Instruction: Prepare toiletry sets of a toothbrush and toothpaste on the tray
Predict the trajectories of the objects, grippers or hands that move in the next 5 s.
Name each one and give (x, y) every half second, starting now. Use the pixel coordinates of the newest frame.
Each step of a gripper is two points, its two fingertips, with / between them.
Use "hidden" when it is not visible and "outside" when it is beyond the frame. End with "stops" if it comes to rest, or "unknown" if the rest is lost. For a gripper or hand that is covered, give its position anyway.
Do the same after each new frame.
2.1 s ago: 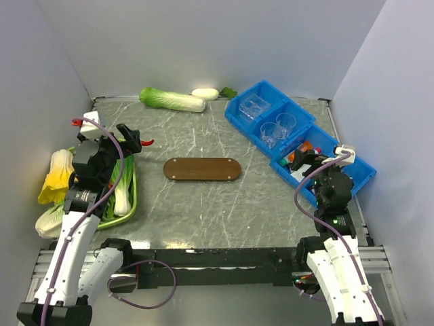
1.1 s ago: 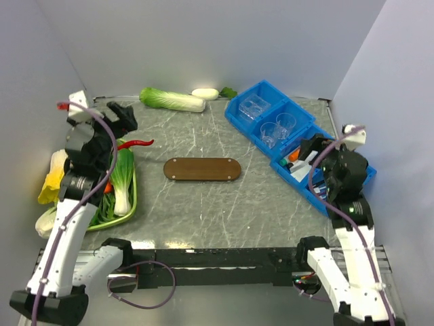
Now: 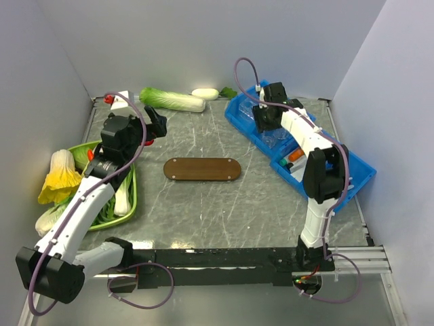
clear drinking cup: (270, 134) (270, 134) (270, 134) (273, 130) hidden (224, 161) (222, 165) (222, 165) hidden hidden hidden
robot's left gripper: (142, 121)/(165, 118) (142, 121)/(165, 118) (143, 121)/(166, 118) (146, 122)/(168, 119) (161, 125)/(182, 124) (193, 145)/(210, 146) (205, 155)/(218, 154) (212, 161)/(224, 161) (213, 164)/(217, 163) (212, 165)/(212, 165) (208, 164)/(208, 164)
robot's right gripper: (258, 132)/(269, 129) (260, 134)/(265, 132) (262, 134)/(262, 134) (266, 127)/(266, 127) (248, 129)/(248, 129) (222, 165)/(222, 165) (221, 167)/(221, 167) (221, 167)/(221, 167) (214, 173)/(214, 173) (211, 173)/(213, 170) (204, 186)/(218, 170)

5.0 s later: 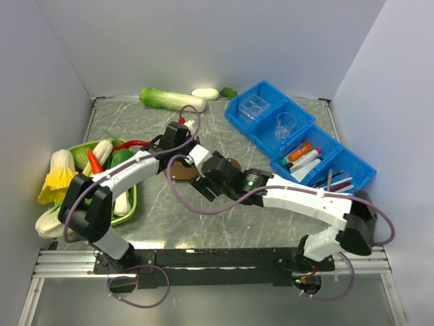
clear drinking cup: hidden (194, 145) (185, 152) (176, 159) (171, 163) (173, 162) (174, 161) (176, 161) stops
robot's left gripper: (208, 163)/(208, 163) (184, 147)/(184, 147) (161, 156)/(161, 156) (162, 161)/(162, 161) (160, 161)/(160, 161) (164, 161)/(164, 161) (164, 161)/(164, 161) (166, 160)/(167, 160) (164, 159)/(173, 158) (159, 156)/(177, 154) (145, 111)/(169, 110)
robot's right gripper: (205, 187)/(219, 170) (240, 169)/(261, 158) (260, 167)/(282, 163) (266, 173)/(289, 169) (267, 174)/(290, 171) (267, 174)/(290, 171) (267, 175)/(290, 171) (267, 174)/(290, 171) (268, 174)/(291, 171) (267, 175)/(291, 171) (255, 152)/(277, 147)

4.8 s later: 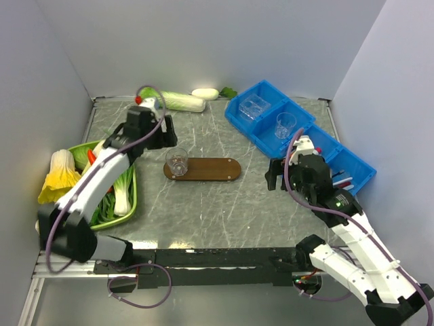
robot's left gripper: (155, 141)/(176, 139) (143, 120)/(165, 117) (144, 120)/(165, 118) (147, 121)/(168, 119) (148, 121)/(169, 119) (149, 122)/(170, 120) stops
robot's right gripper: (266, 174)/(289, 171) (241, 129)/(259, 124) (240, 111)/(251, 106) (245, 119)/(254, 114) (248, 119)/(256, 113) (249, 117)/(257, 111) (251, 115)/(255, 111) (254, 112)/(254, 112) (253, 110)/(256, 107) (249, 104)/(259, 96) (247, 110)/(256, 103)

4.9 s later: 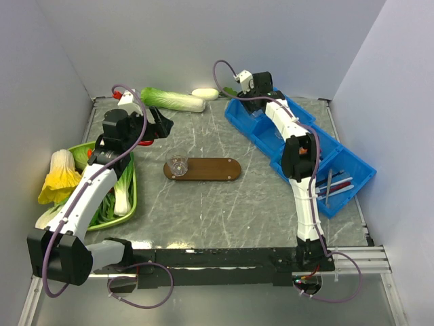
clear rectangular toothbrush holder: (255, 107) hidden hidden hidden hidden hidden hidden hidden (225, 153) (225, 162) (224, 169)
robot's left gripper: (152, 124)/(172, 122) (152, 124)/(172, 122) (152, 124)/(172, 122) (152, 125)/(172, 123) (152, 126)/(172, 123) (152, 126)/(172, 123) (151, 124)/(171, 122) (153, 122)/(173, 121) (176, 127)/(192, 129) (206, 152)/(217, 153) (207, 151)/(218, 152)
robot's right gripper: (247, 109)/(256, 101) (247, 112)/(256, 104) (247, 114)/(255, 108) (251, 112)/(254, 109) (251, 112)/(255, 109) (251, 110)/(255, 107) (253, 99)/(257, 96) (243, 102)/(246, 98) (224, 151)/(227, 147) (228, 174)/(231, 170) (228, 180)/(231, 175)

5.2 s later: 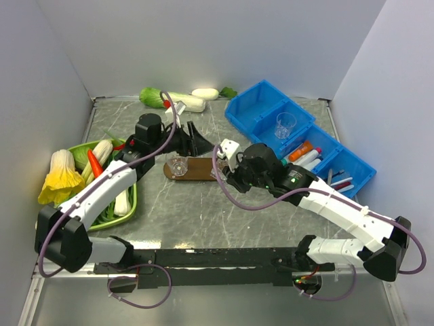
robot's left gripper: (205, 146)/(215, 148) (218, 163)/(223, 165) (222, 169)/(223, 169) (224, 168)/(224, 168) (221, 168)/(221, 168) (218, 162)/(218, 162) (218, 162)/(218, 162) (218, 162)/(218, 162) (213, 160)/(218, 162) (188, 141)/(205, 148) (179, 136)/(199, 142)
robot's right gripper: (227, 181)/(230, 177) (227, 184)/(230, 180) (228, 185)/(230, 180) (227, 187)/(236, 174) (239, 170)/(260, 161) (232, 170)/(248, 167) (233, 169)/(243, 168) (232, 167)/(237, 167) (235, 167)/(238, 167) (240, 170)/(242, 170) (235, 171)/(235, 171)

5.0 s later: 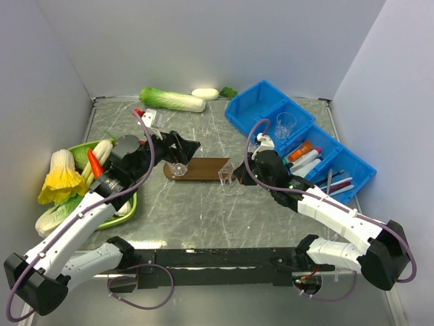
clear rectangular toothbrush holder: (229, 175) (219, 169) (210, 167) (207, 168) (209, 167) (213, 168) (213, 169) (214, 169) (214, 169) (214, 169) (210, 168)
robot's right gripper: (235, 171)/(235, 171) (226, 155)/(226, 155) (215, 153)/(215, 153) (212, 156)/(212, 156) (213, 157)/(214, 157) (218, 160)/(222, 161) (222, 164)/(233, 165) (220, 157)/(234, 158) (222, 163)/(235, 163) (224, 164)/(230, 164) (220, 163)/(222, 163)

